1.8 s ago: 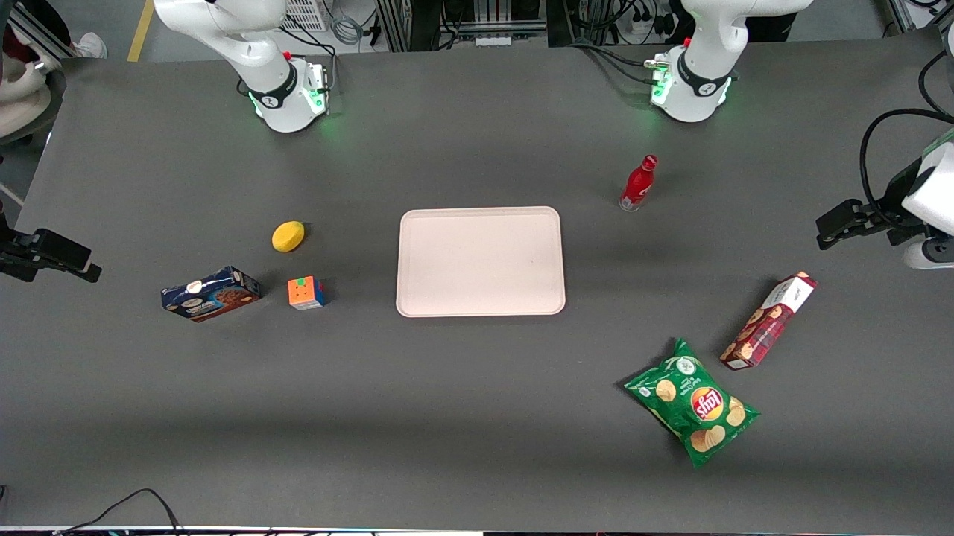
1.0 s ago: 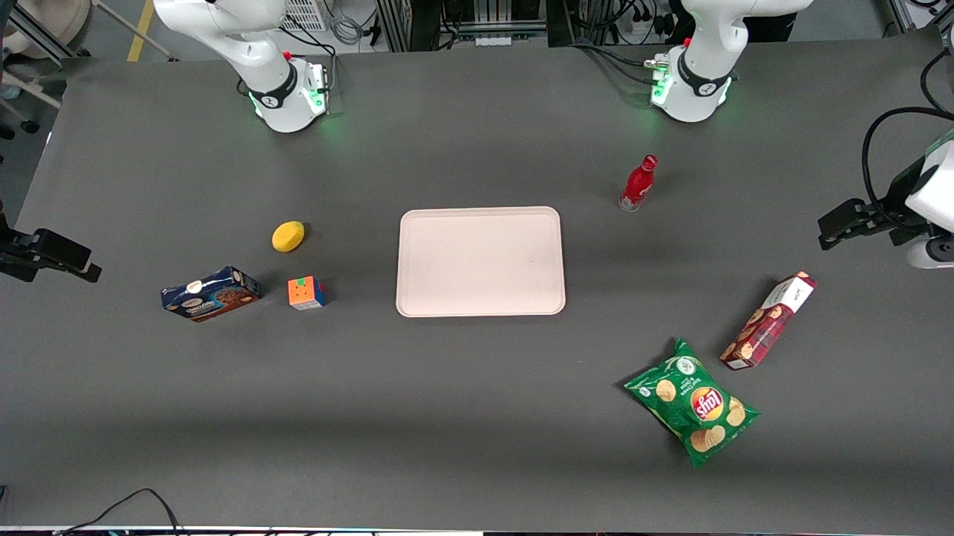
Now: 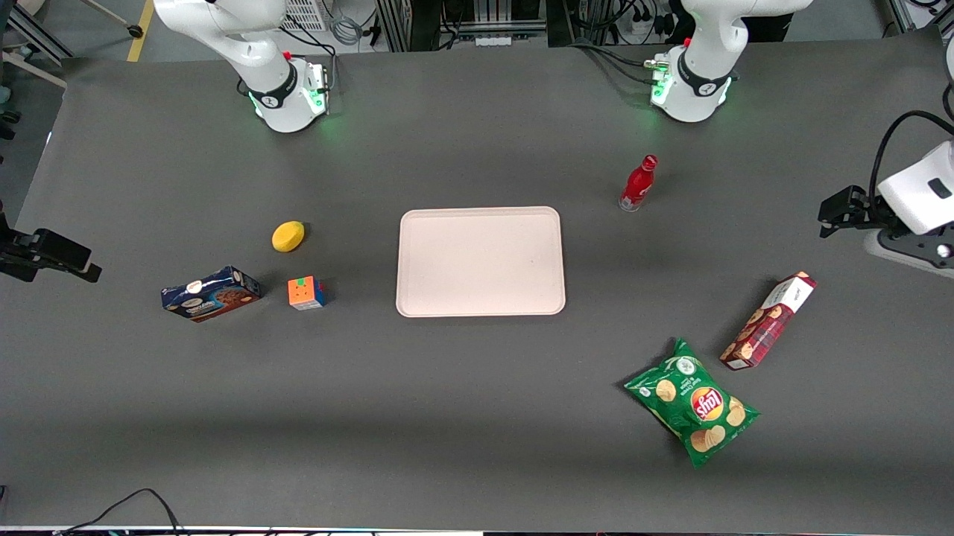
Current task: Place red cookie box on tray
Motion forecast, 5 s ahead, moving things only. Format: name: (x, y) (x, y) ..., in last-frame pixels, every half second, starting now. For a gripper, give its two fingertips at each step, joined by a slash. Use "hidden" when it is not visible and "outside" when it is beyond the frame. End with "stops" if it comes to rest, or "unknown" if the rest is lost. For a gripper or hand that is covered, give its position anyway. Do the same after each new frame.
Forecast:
red cookie box: (769, 320) (769, 320) (769, 320) (769, 320) (769, 320) (769, 320) (769, 320) (788, 317) (819, 313) (846, 295) (770, 271)
gripper: (824, 233)/(891, 252) (828, 246)/(887, 274) (791, 271)/(840, 296) (773, 293)/(817, 317) (762, 302)/(804, 327) (760, 308)/(800, 332) (751, 310)/(788, 333) (760, 321)/(771, 328) (790, 328)/(802, 335) (838, 294)/(852, 302) (791, 273)/(804, 277)

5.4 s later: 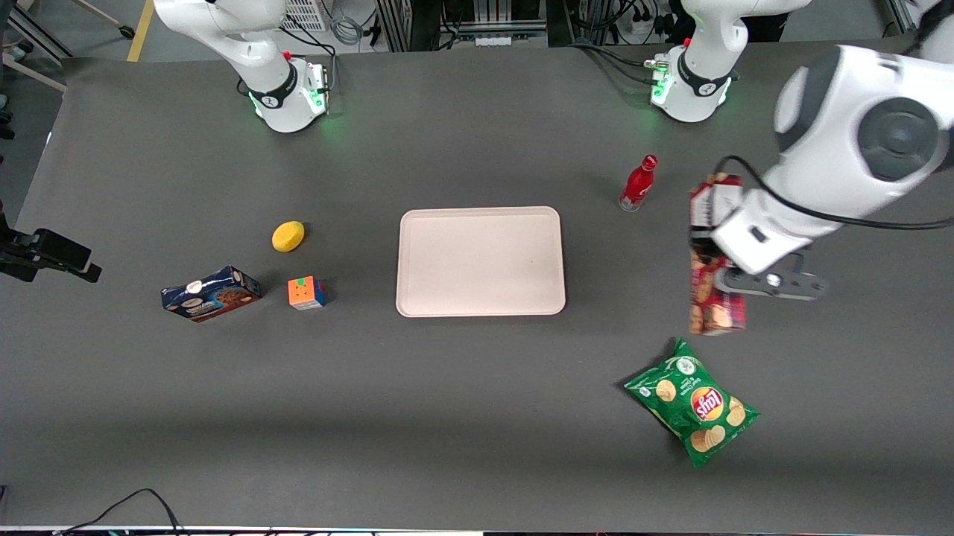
red cookie box: (717, 255) (629, 232) (551, 214) (546, 231) (539, 241) stops
gripper: (706, 258)/(719, 259) (600, 224)/(612, 223) (541, 207)/(551, 205) (539, 230)/(549, 229) (532, 240)/(541, 239) (531, 247)/(540, 246) (518, 255)/(548, 250) (516, 265)/(555, 260) (559, 258)/(606, 258) (668, 229)/(729, 241) (795, 240)/(864, 247)

